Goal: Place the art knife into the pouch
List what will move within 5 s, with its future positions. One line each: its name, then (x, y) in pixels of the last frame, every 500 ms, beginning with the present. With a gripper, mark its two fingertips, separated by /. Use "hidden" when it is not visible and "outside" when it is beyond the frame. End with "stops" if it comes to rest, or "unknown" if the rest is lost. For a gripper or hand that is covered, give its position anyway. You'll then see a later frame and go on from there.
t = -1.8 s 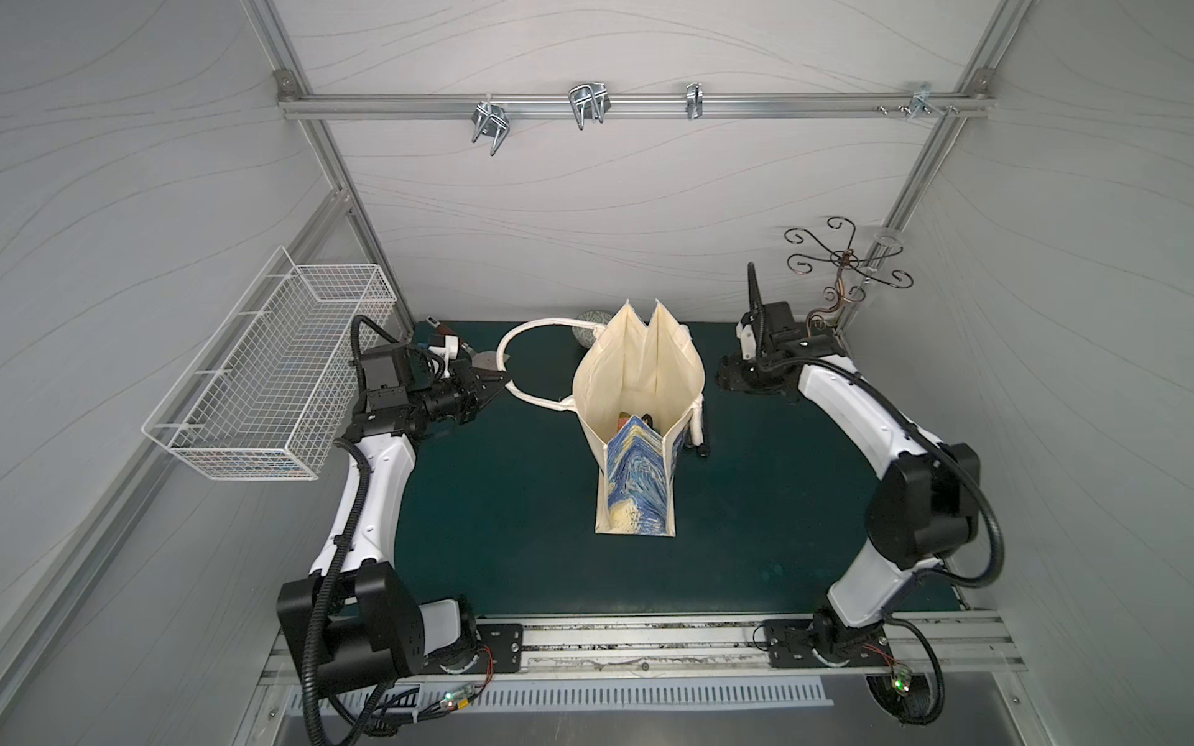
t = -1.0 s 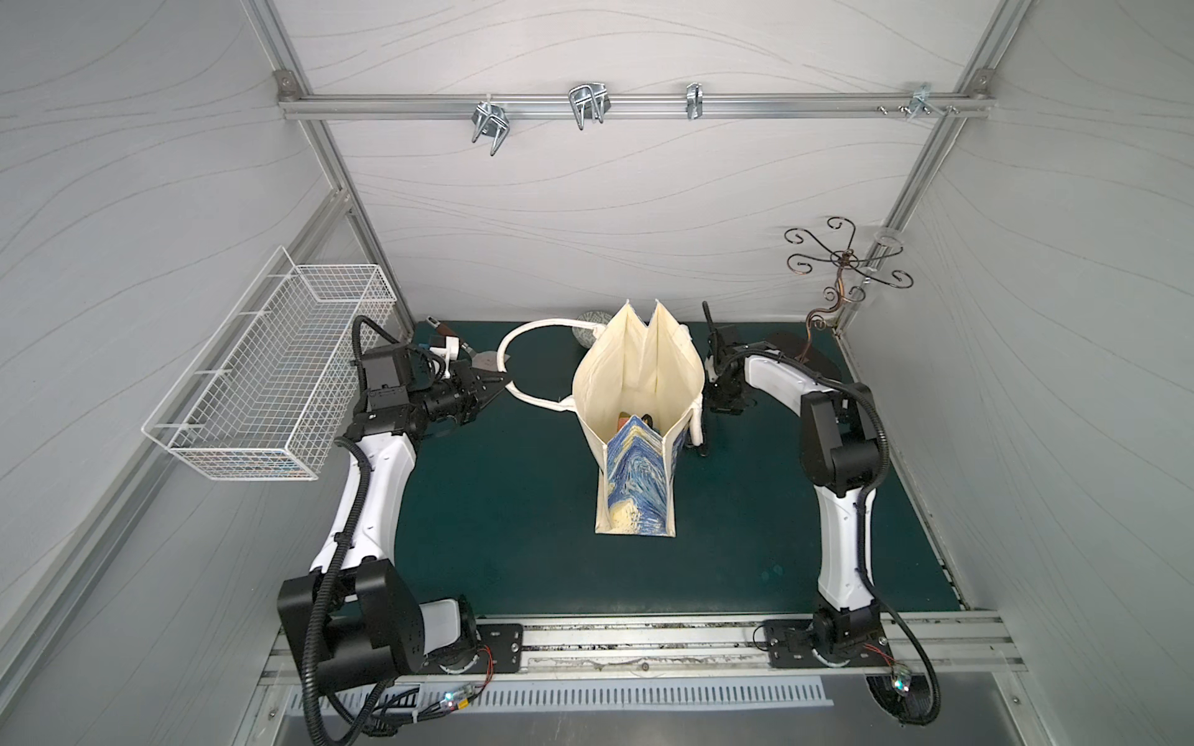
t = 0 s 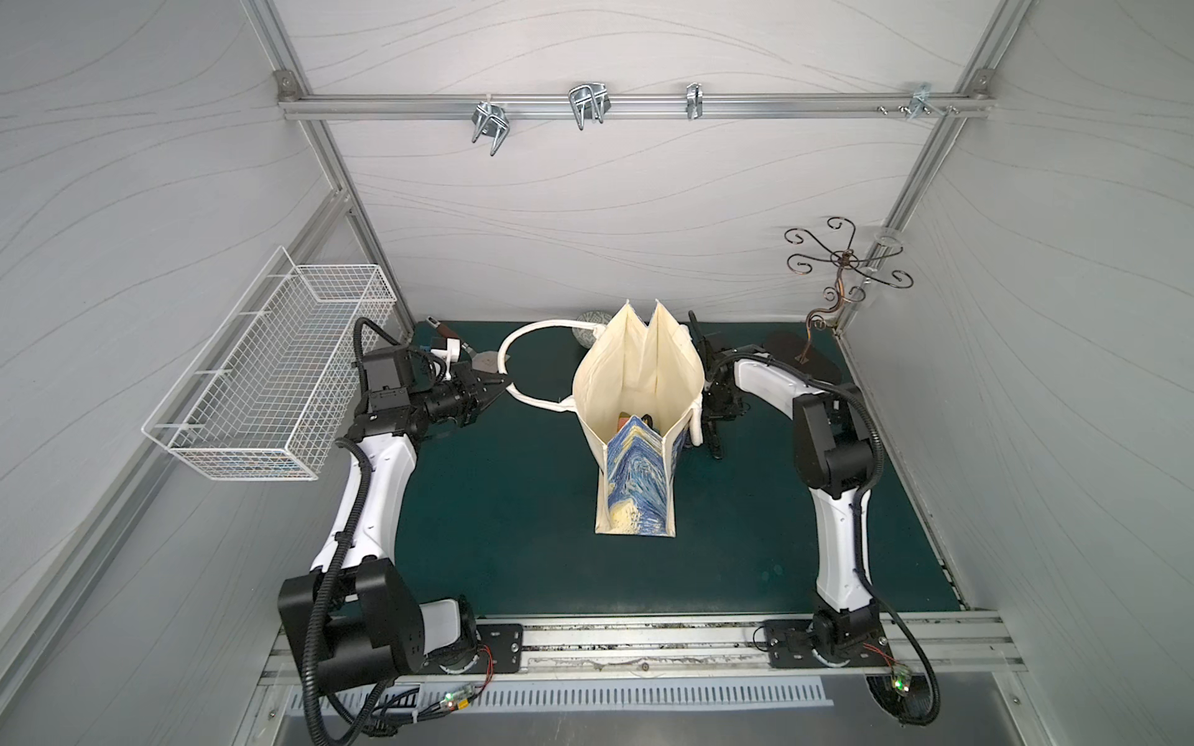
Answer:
long slim black art knife: (711, 433) (714, 435) (729, 392) (735, 345) (688, 353) (643, 363) (649, 394) (650, 413) hidden hidden hidden
right gripper: (705, 423)/(713, 429) (709, 425)/(716, 431) (724, 382)/(731, 388) (731, 339)/(735, 351) (683, 344)/(688, 354) (637, 352)/(643, 361) (640, 383)/(647, 391) (639, 401)/(646, 409) (641, 414)/(650, 420) (640, 416)/(654, 423) (659, 371)/(671, 386)

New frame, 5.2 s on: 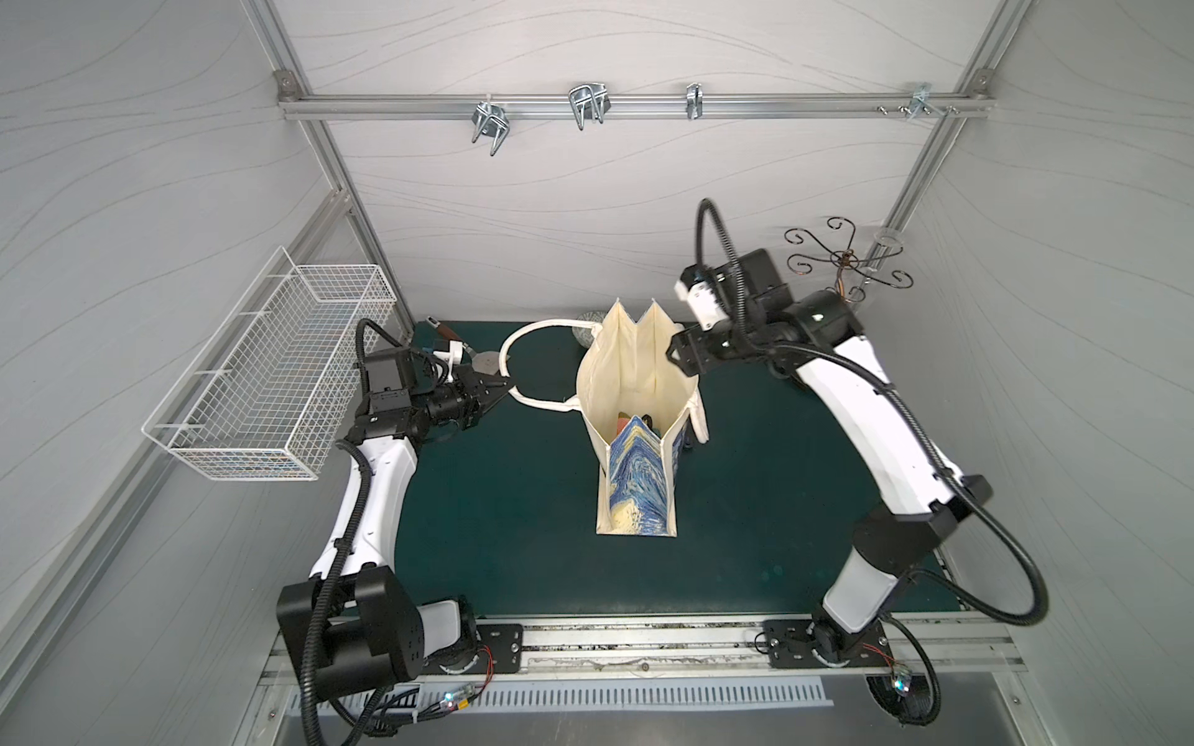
short thick black utility knife: hidden hidden hidden hidden hidden (709, 394) (726, 325) (657, 336) (641, 381) (637, 407) (633, 420)
right gripper: (668, 351)/(679, 369) (724, 351)/(728, 368) (701, 397)/(705, 413) (692, 417)/(698, 431) (695, 420)/(700, 431) (706, 393)/(711, 403) (722, 332)/(726, 343) (653, 340)/(659, 351) (636, 377)/(644, 385) (632, 401)/(642, 409) (630, 413)/(641, 421)

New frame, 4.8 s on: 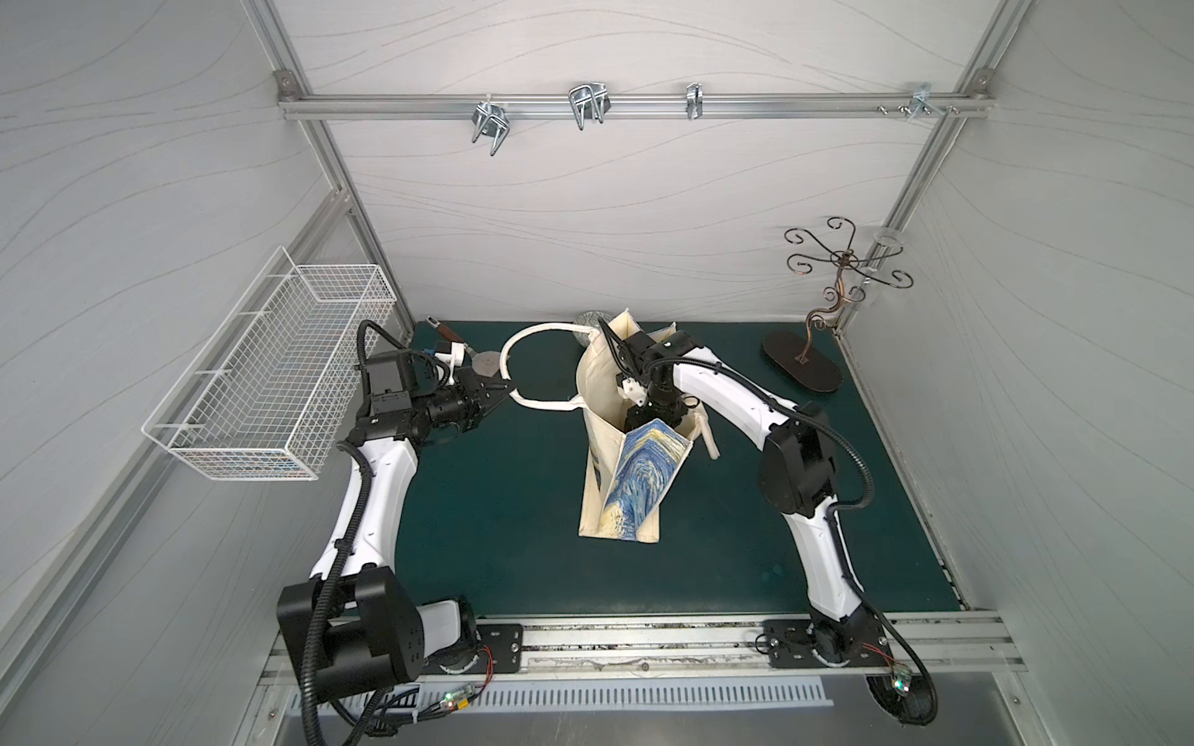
cream tote pouch with blue painting print: (631, 423) (628, 423) (626, 423) (625, 423) (625, 423) (630, 414) (645, 397) (640, 409) (637, 416) stops
short thick black utility knife: (636, 418) (629, 422) (621, 427) (616, 433) (616, 433) (622, 430) (646, 413) hidden hidden hidden hidden
left gripper: (513, 382)/(513, 388) (513, 382)/(513, 388) (514, 382)/(514, 388) (515, 382)/(515, 388) (515, 384)/(515, 389) (538, 384)/(538, 390) (548, 350)/(548, 356) (582, 362)/(582, 368) (578, 378)/(577, 383) stops
right gripper: (632, 412)/(642, 420) (627, 413)/(640, 423) (644, 396)/(658, 411) (680, 369)/(690, 389) (681, 391)/(688, 404) (672, 382)/(676, 389) (662, 358)/(665, 363) (644, 364)/(649, 369) (632, 370)/(640, 378) (622, 368)/(632, 379) (619, 365)/(629, 377)

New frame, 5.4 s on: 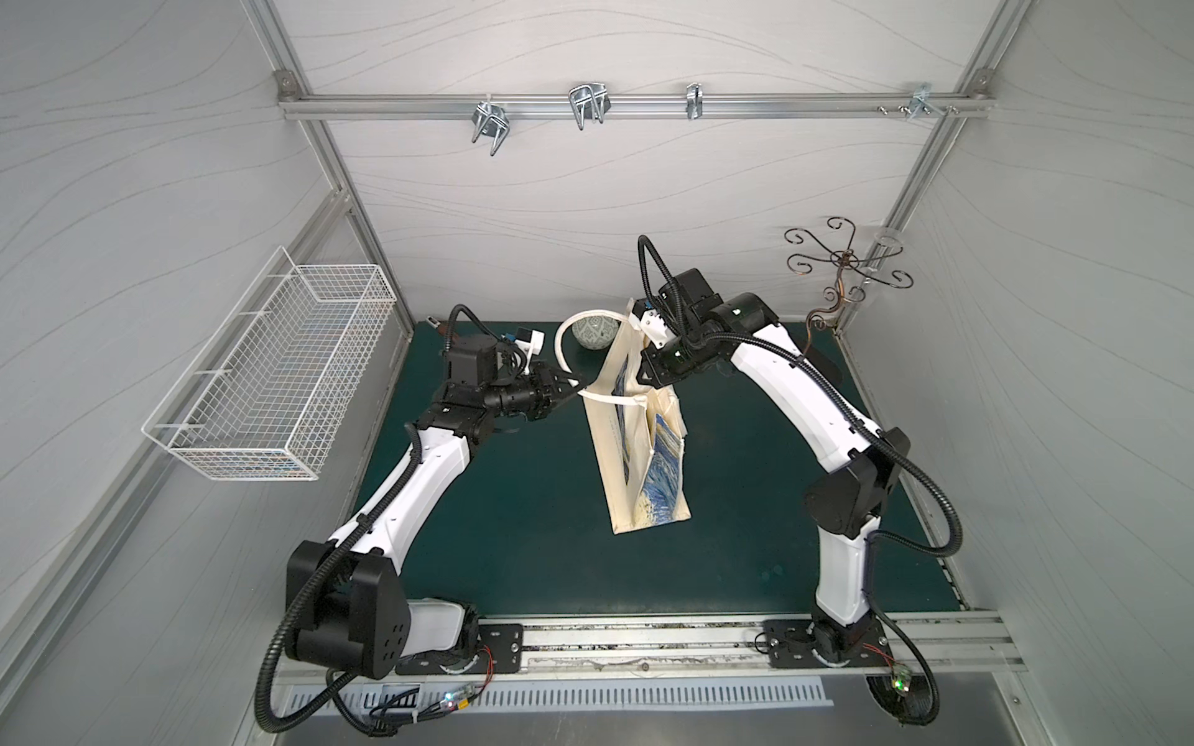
left gripper: (584, 380)/(582, 388) (526, 355)/(522, 370) (526, 364)/(524, 379) (527, 373)/(524, 388) (529, 379)/(525, 393) (531, 379)/(527, 392) (531, 375)/(527, 388) (516, 389)/(517, 402) (509, 429)/(513, 447) stops
right gripper: (638, 377)/(644, 382) (645, 373)/(651, 379) (640, 377)/(646, 383) (628, 391)/(634, 396) (615, 394)/(626, 400) (612, 371)/(631, 382) (655, 350)/(677, 370) (728, 386)/(741, 410) (759, 433)/(761, 457) (746, 435)/(747, 460) (743, 429)/(744, 453)

